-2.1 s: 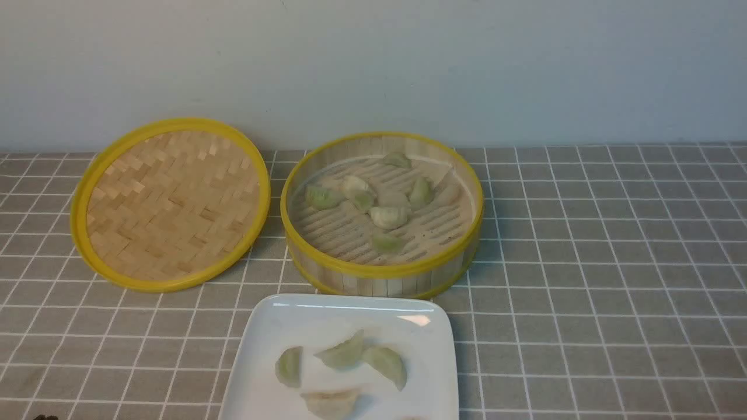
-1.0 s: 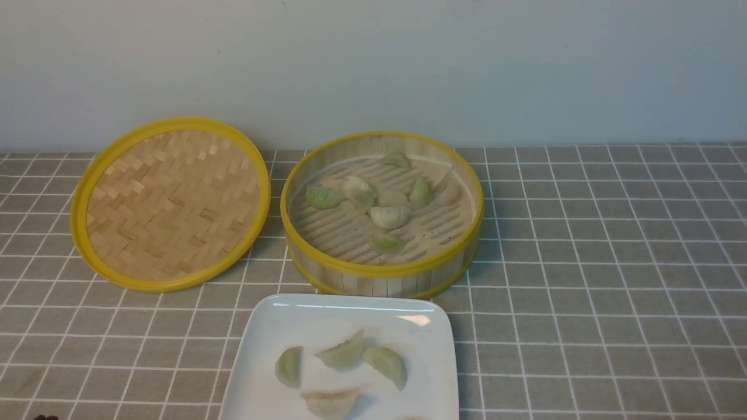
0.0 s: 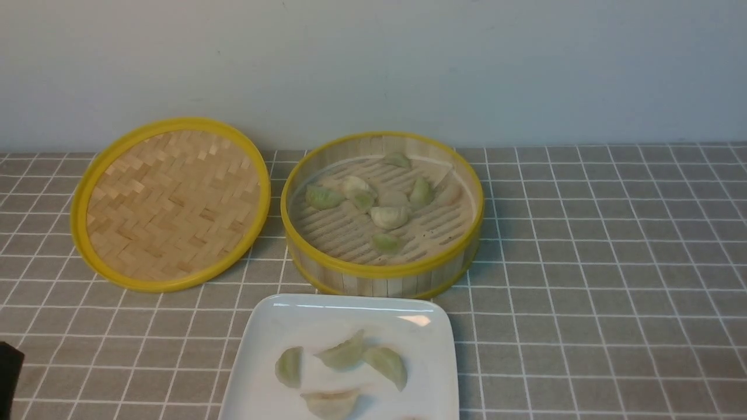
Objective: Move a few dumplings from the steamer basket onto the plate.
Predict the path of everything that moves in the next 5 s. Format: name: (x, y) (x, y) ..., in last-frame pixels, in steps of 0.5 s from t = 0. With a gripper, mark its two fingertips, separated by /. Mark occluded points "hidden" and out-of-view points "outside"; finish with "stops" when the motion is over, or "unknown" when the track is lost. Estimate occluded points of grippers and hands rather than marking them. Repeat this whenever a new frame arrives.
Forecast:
green dumpling: (323, 197) (323, 197) (323, 197) (323, 197) (323, 197) (323, 197) hidden (330, 123) (300, 240) (278, 373) (300, 412)
robot's left gripper: (20, 356)/(20, 356) outside (82, 158)/(82, 158) (301, 170)/(301, 170) (322, 172)/(322, 173) (326, 177)/(349, 196) (313, 190)/(330, 206) (330, 176)/(341, 187) (316, 156)/(333, 165) (279, 393)/(295, 402) (278, 392)/(312, 407)

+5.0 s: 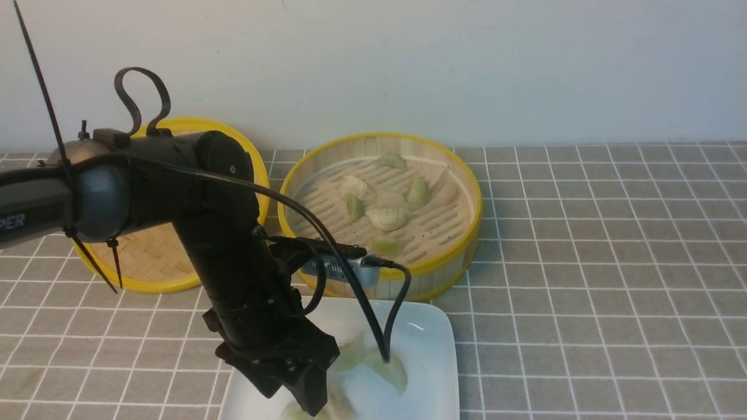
green dumpling: (386, 246) (386, 246) (386, 246) (386, 246) (386, 246) hidden hidden hidden (369, 412) stops
robot's left gripper: (278, 392)/(312, 407) (310, 329)/(310, 329) (216, 275)/(216, 275) (120, 349)/(120, 349) (90, 393)/(90, 393) (92, 404)/(92, 404) (90, 393)/(90, 393) (82, 367)/(82, 367) (82, 367)/(82, 367) (91, 365)/(91, 365) (91, 363)/(91, 363)
robot's right gripper: outside (605, 187)/(606, 187) (504, 165)/(505, 164) (384, 227)/(404, 214) (367, 250)/(395, 229) (392, 237)/(401, 230) (375, 155)/(388, 149) (384, 364)/(397, 354) (352, 361)/(385, 335) (368, 201)/(398, 178) (372, 216)/(398, 195)

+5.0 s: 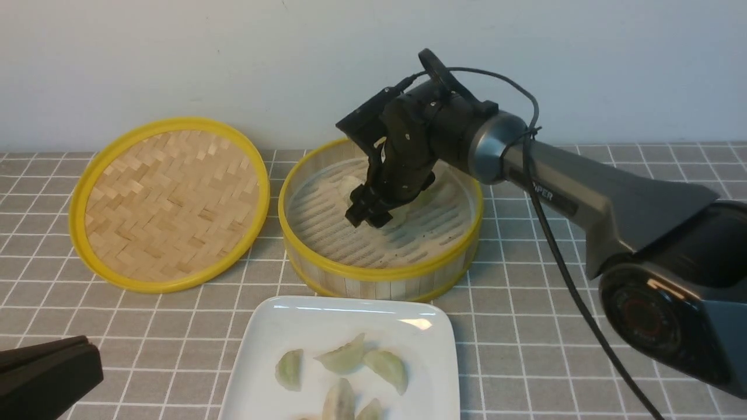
robot's left gripper: (91, 363)/(91, 363) (89, 357)/(89, 357) (93, 359)/(93, 359) (83, 334)/(83, 334) (82, 333)/(82, 333) (82, 332)/(82, 332) (79, 325)/(79, 325) (79, 324)/(79, 324) (49, 347)/(49, 347) (27, 343)/(27, 343) (25, 340)/(25, 340)
robot's right gripper: (372, 216)/(398, 195) (393, 233)/(402, 225) (363, 182)/(374, 176) (407, 334)/(418, 325) (404, 396)/(433, 376) (446, 218)/(450, 216) outside outside outside stops

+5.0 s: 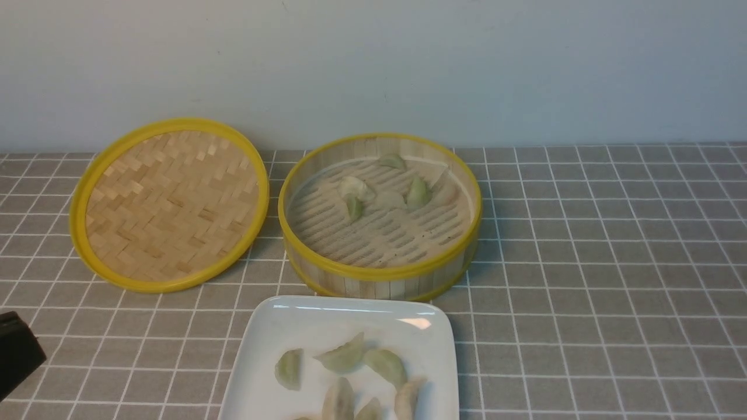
robot's left gripper: (26, 342)/(26, 342) (10, 340)/(10, 340) outside stops

